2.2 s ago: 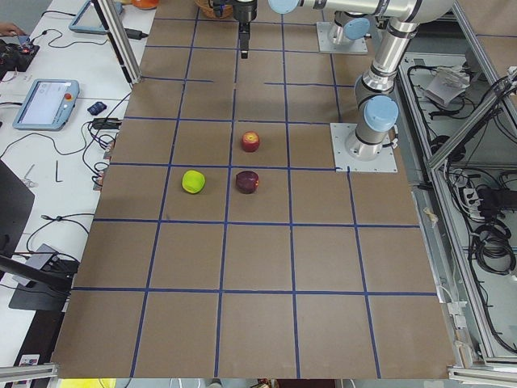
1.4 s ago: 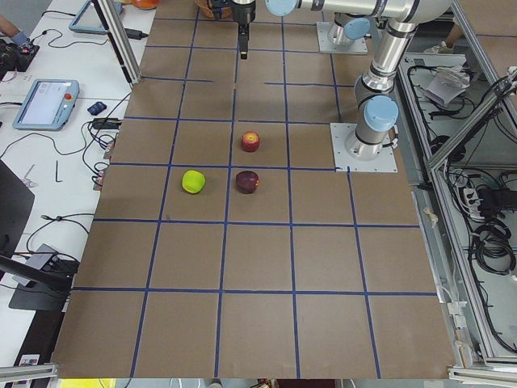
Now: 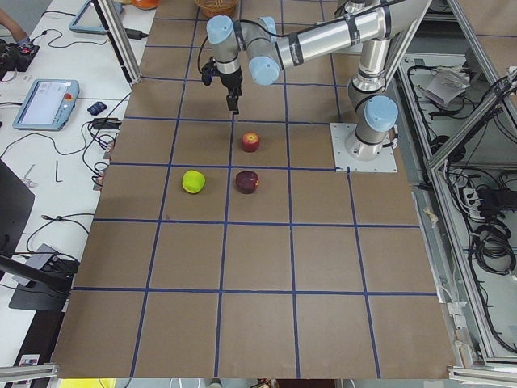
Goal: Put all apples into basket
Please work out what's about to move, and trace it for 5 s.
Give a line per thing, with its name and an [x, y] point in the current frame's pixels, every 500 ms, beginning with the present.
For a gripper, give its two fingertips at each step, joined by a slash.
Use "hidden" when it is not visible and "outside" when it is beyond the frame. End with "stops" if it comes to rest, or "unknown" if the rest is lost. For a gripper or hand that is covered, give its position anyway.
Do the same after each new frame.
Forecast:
red-yellow apple: [250, 141] [250, 141] [250, 139] [245, 106] [241, 78] [241, 75] stops
robot's left gripper: [237, 113]/[240, 96] [244, 141]/[247, 123] [250, 154]/[253, 136] [242, 136]/[245, 122] [240, 82]/[242, 69] [246, 71]/[246, 59] [241, 71]/[242, 56] [226, 83]/[228, 68] [225, 134]/[230, 117] [229, 187]/[237, 168] [241, 194]/[248, 174]
robot's right gripper: outside outside outside outside outside outside outside outside [227, 7]/outside [233, 43]/[234, 32] [238, 68]/[239, 56]

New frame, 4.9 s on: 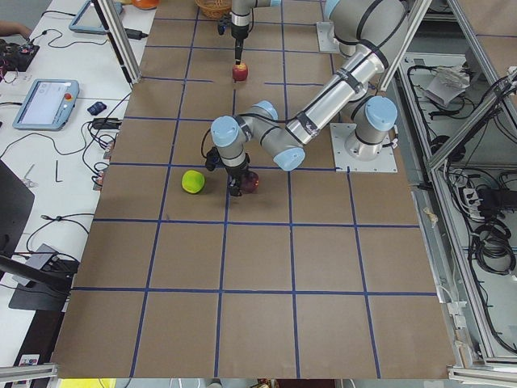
dark red apple: [247, 182] [247, 182] [246, 179] [240, 150] [234, 115] [228, 82] [236, 75] [243, 71] stops
robot's left gripper: [240, 195]/[247, 175] [246, 191]/[251, 171] [246, 189]/[251, 170] [229, 175]/[236, 157] [227, 134]/[233, 118] [228, 88]/[232, 75] [241, 70]/[243, 58] [242, 73]/[245, 60] [227, 66]/[230, 53] [213, 93]/[220, 79] [192, 146]/[202, 130]
robot's right gripper: [238, 66]/[239, 54] [239, 76]/[240, 64] [240, 79]/[240, 67] [233, 74]/[233, 64] [218, 41]/[220, 32] [212, 7]/outside outside outside outside outside [210, 7]/outside

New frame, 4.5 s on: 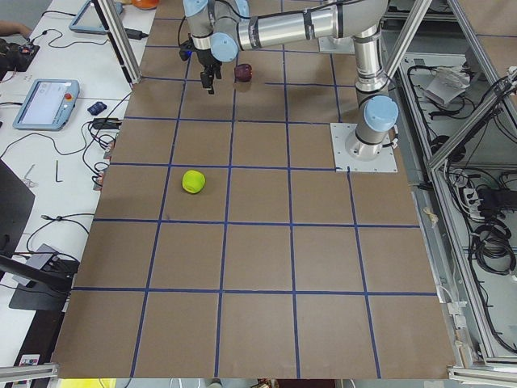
dark red apple: [243, 73] [243, 73] [243, 73] [242, 70] [239, 64] [236, 58] [227, 33] [217, 8] hidden hidden hidden
green apple: [193, 182] [193, 182] [193, 182] [195, 174] [200, 158] [205, 143] [216, 111] [230, 81] [238, 73] [246, 64] [246, 64]
robot's left gripper: [212, 95]/[219, 81] [191, 149]/[201, 132] [179, 175]/[191, 158] [179, 188]/[192, 171] [182, 189]/[194, 172] [191, 168]/[199, 154] [212, 120]/[215, 106] [232, 74]/[232, 62] [245, 66]/[244, 56] [240, 69]/[240, 55] [233, 61]/[233, 46]
robot's right gripper: outside [210, 9]/outside [227, 49]/[229, 37] [240, 73]/[241, 61] [244, 78]/[245, 66] [241, 75]/[241, 65] [225, 37]/[228, 28] [213, 1]/outside outside outside outside

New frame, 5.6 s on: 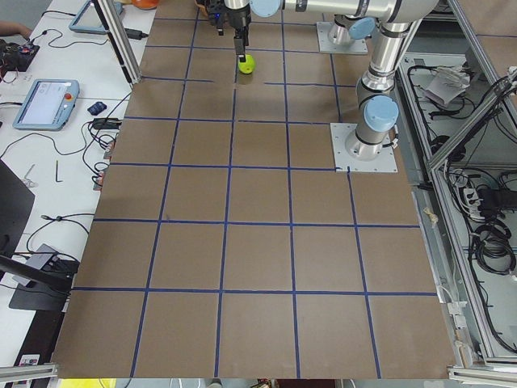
green apple: [246, 64] [246, 64] [246, 63] [236, 46] [226, 28] [216, 6] [213, 1] stops
robot's left gripper: [244, 63]/[246, 48] [260, 72]/[260, 56] [253, 74]/[251, 59] [252, 65]/[251, 49] [253, 61]/[252, 45] stops
robot's right gripper: [222, 37]/[223, 26] [240, 64]/[241, 52] [245, 71]/[245, 59] [241, 64]/[240, 54] [221, 25]/[221, 16] [212, 2]/outside outside outside outside outside outside

